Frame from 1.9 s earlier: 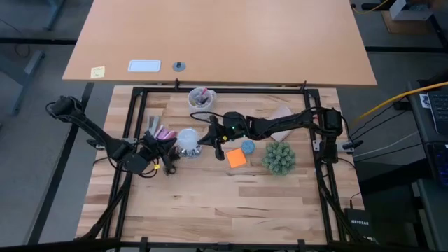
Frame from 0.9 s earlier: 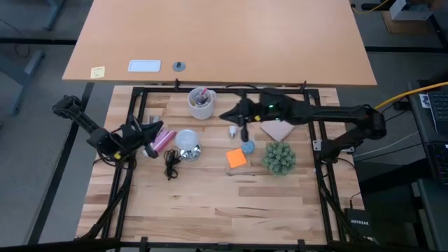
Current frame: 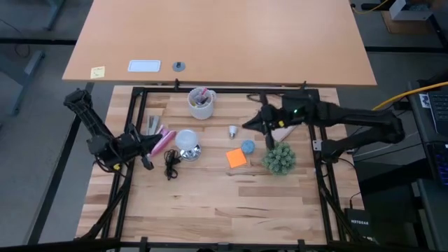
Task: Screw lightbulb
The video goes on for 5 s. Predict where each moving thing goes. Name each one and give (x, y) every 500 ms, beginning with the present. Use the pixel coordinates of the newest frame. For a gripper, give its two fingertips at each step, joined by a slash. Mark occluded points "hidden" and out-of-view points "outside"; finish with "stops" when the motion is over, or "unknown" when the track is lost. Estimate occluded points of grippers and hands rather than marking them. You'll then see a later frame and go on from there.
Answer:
robot's left gripper: (162, 135)/(162, 135) (164, 127)/(164, 127) (179, 106)/(179, 106) (173, 106)/(173, 106) (171, 124)/(171, 124) (177, 130)/(177, 130) (177, 132)/(177, 132) (177, 132)/(177, 132) (177, 137)/(177, 137) (176, 141)/(176, 141) (177, 147)/(177, 147)
robot's right gripper: (244, 126)/(244, 125) (223, 140)/(223, 140) (218, 143)/(218, 142) (214, 148)/(214, 147) (203, 149)/(203, 148) (201, 146)/(201, 145) (199, 143)/(199, 143) (194, 146)/(194, 145) (195, 142)/(195, 142) (198, 133)/(199, 132) (200, 128)/(200, 128)

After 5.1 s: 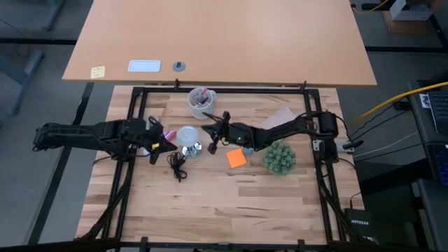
robot's left gripper: (177, 148)/(177, 148) (170, 122)/(170, 122) (178, 128)/(178, 128) (179, 130)/(179, 130) (179, 131)/(179, 131) (180, 131)/(180, 131) (179, 135)/(179, 135) (179, 141)/(179, 141) (180, 136)/(180, 136) (178, 126)/(178, 126) (181, 130)/(181, 130)
robot's right gripper: (201, 128)/(201, 127) (200, 141)/(200, 140) (198, 146)/(198, 145) (200, 134)/(200, 134) (198, 145)/(198, 145) (197, 144)/(198, 143) (199, 138)/(199, 138) (201, 132)/(201, 132) (202, 127)/(202, 126) (198, 147)/(198, 147) (199, 141)/(199, 140)

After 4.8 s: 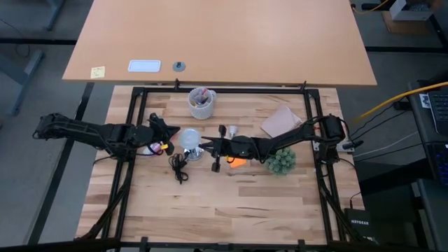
large white globe light bulb: (190, 139) (190, 139) (190, 139) (191, 140) (190, 140) (190, 140) (194, 141) stops
bundled black power cord: (179, 168) (179, 168) (180, 168) (180, 168) (180, 168) (180, 168) (194, 174) (203, 177) stops
robot's left gripper: (180, 128)/(180, 128) (181, 131)/(181, 131) (182, 136)/(182, 136) (183, 136)/(183, 136) (178, 125)/(178, 125) (180, 131)/(180, 131) (182, 134)/(182, 134) (183, 145)/(183, 145) (182, 137)/(182, 137) (185, 134)/(185, 134) (187, 137)/(187, 137)
robot's right gripper: (198, 145)/(199, 145) (199, 139)/(199, 138) (200, 134)/(200, 133) (201, 126)/(202, 125) (199, 140)/(199, 139) (197, 148)/(198, 147) (198, 139)/(199, 138) (201, 130)/(201, 129) (202, 127)/(202, 126) (201, 152)/(201, 151) (202, 147)/(202, 146)

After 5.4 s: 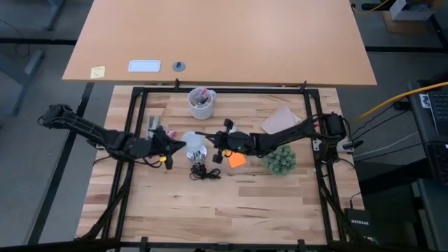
bundled black power cord: (204, 173) (204, 173) (204, 173) (204, 173) (204, 173) (204, 173) (204, 173) (204, 173) (206, 173) (218, 169) (218, 169)
robot's left gripper: (186, 143)/(186, 143) (185, 139)/(185, 139) (181, 127)/(181, 127) (183, 133)/(183, 133) (186, 136)/(186, 136) (188, 144)/(188, 144) (182, 127)/(182, 127) (179, 129)/(179, 129) (185, 137)/(185, 137) (186, 146)/(186, 146) (185, 143)/(185, 143)
robot's right gripper: (206, 137)/(206, 136) (206, 126)/(206, 126) (202, 147)/(202, 146) (202, 148)/(202, 147) (203, 143)/(203, 142) (206, 130)/(206, 130) (206, 127)/(207, 127) (205, 149)/(205, 148) (204, 147)/(204, 146) (207, 135)/(207, 135) (208, 130)/(208, 129)

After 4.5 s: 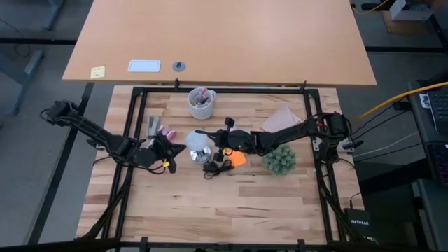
large white globe light bulb: (197, 141) (197, 141) (197, 142) (198, 142) (199, 142) (201, 140) (201, 137) (203, 136) stops
bundled black power cord: (218, 169) (218, 169) (218, 169) (218, 169) (218, 169) (222, 164) (225, 157) (226, 155) stops
orange sticky note pad: (236, 157) (236, 157) (236, 157) (236, 157) (236, 156) (235, 152) (232, 146) (231, 144) (231, 144) (231, 144) hidden
robot's left gripper: (186, 146)/(186, 146) (185, 143)/(185, 143) (183, 135)/(183, 135) (186, 131)/(186, 131) (189, 135)/(189, 135) (190, 143)/(190, 143) (190, 142)/(190, 142) (191, 137)/(191, 137) (188, 124)/(188, 124) (194, 127)/(194, 127) (196, 131)/(196, 131)
robot's right gripper: (207, 135)/(207, 135) (208, 130)/(208, 129) (208, 132)/(208, 131) (208, 150)/(208, 149) (207, 149)/(207, 148) (209, 137)/(209, 136) (208, 135)/(209, 134) (216, 130)/(216, 129) (216, 138)/(216, 137) (213, 143)/(213, 142) (214, 136)/(215, 135)

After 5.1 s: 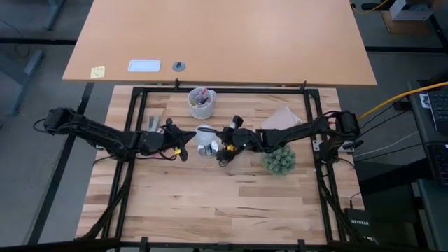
small white light bulb: (232, 129) hidden hidden hidden hidden hidden hidden hidden (219, 125) hidden hidden
robot's left gripper: (196, 133)/(196, 133) (198, 134)/(198, 134) (195, 122)/(195, 122) (196, 127)/(196, 127) (196, 132)/(196, 132) (198, 139)/(198, 139) (199, 134)/(199, 134) (196, 121)/(196, 121) (198, 123)/(198, 123) (199, 128)/(199, 128) (200, 135)/(200, 135)
robot's right gripper: (215, 133)/(215, 133) (215, 125)/(216, 124) (220, 132)/(220, 131) (213, 145)/(213, 144) (215, 141)/(215, 140) (218, 130)/(218, 130) (218, 122)/(218, 122) (220, 134)/(220, 133) (218, 139)/(218, 138) (217, 135)/(218, 135) (218, 126)/(218, 126)

